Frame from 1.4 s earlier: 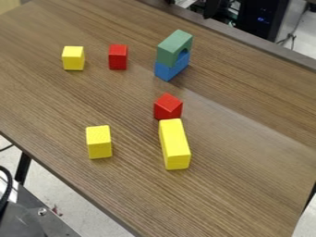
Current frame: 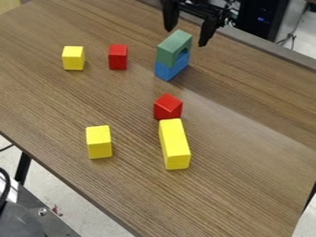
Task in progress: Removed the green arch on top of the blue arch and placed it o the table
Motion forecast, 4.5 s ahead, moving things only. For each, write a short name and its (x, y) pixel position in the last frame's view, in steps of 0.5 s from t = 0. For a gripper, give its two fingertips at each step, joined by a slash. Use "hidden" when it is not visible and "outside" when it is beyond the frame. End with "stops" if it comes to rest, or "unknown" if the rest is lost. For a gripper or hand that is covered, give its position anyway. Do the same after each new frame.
green arch block: (174, 47) (174, 47) (174, 47) (174, 47) (174, 48) (172, 38) (165, 32) (150, 31) (146, 35) (144, 41)
black robot gripper: (168, 32)/(200, 47) (164, 35)/(195, 49) (159, 39)/(190, 51) (161, 48)/(185, 59) (164, 51)/(183, 61) (163, 43)/(181, 53) (157, 38)/(175, 47) (142, 38)/(160, 46) (137, 41)/(154, 49) (133, 45)/(151, 53)

